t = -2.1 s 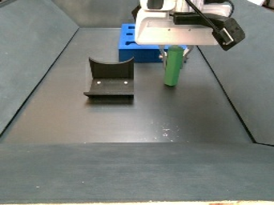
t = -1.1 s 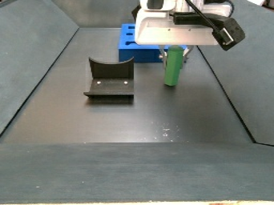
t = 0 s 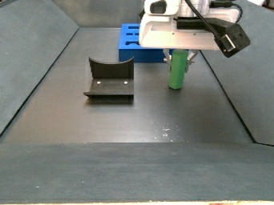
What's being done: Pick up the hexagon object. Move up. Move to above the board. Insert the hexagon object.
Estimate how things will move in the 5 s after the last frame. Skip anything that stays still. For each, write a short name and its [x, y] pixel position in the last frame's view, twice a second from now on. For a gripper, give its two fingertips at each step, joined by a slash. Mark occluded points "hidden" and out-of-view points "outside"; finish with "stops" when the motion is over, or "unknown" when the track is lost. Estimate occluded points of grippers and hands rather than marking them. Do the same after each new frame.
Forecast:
green hexagonal peg: [178, 69] [179, 70] [180, 71] [180, 71] [180, 71] [181, 71] [181, 71] [181, 71] [178, 51] [170, 15] hidden
gripper: [171, 70]/[185, 71] [172, 71]/[186, 72] [173, 72]/[186, 72] [173, 72]/[187, 72] [173, 72]/[187, 72] [173, 72]/[187, 72] [174, 72]/[187, 72] [174, 72]/[187, 72] [170, 58]/[184, 58] [161, 8]/[175, 8] outside

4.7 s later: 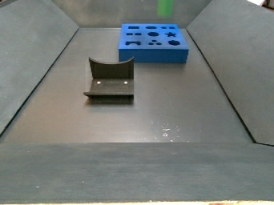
green hexagonal peg: [166, 0] hidden hidden hidden hidden [155, 0] [156, 2] [160, 7] [167, 14] [173, 21] [176, 25]
gripper: outside outside outside outside outside outside [152, 1]/[163, 3] [155, 9]/[165, 11] [161, 16]/[169, 18] [170, 22]/[178, 24] [175, 27]/[182, 30]

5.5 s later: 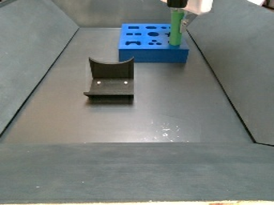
green hexagonal peg: [176, 27] [177, 27] [178, 28] [179, 30] [180, 31] [182, 33] [181, 34] [183, 35] stops
blue board with shaped holes: [153, 43] [154, 43] [154, 43] [156, 43] [157, 44] [159, 44] [158, 45] [161, 45] stops
gripper: [175, 28]/[182, 32] [175, 28]/[182, 32] [175, 29]/[183, 33] [177, 32]/[185, 36] [178, 33]/[186, 36] [180, 36]/[188, 39] [178, 35]/[186, 39] [183, 39]/[190, 42] stops

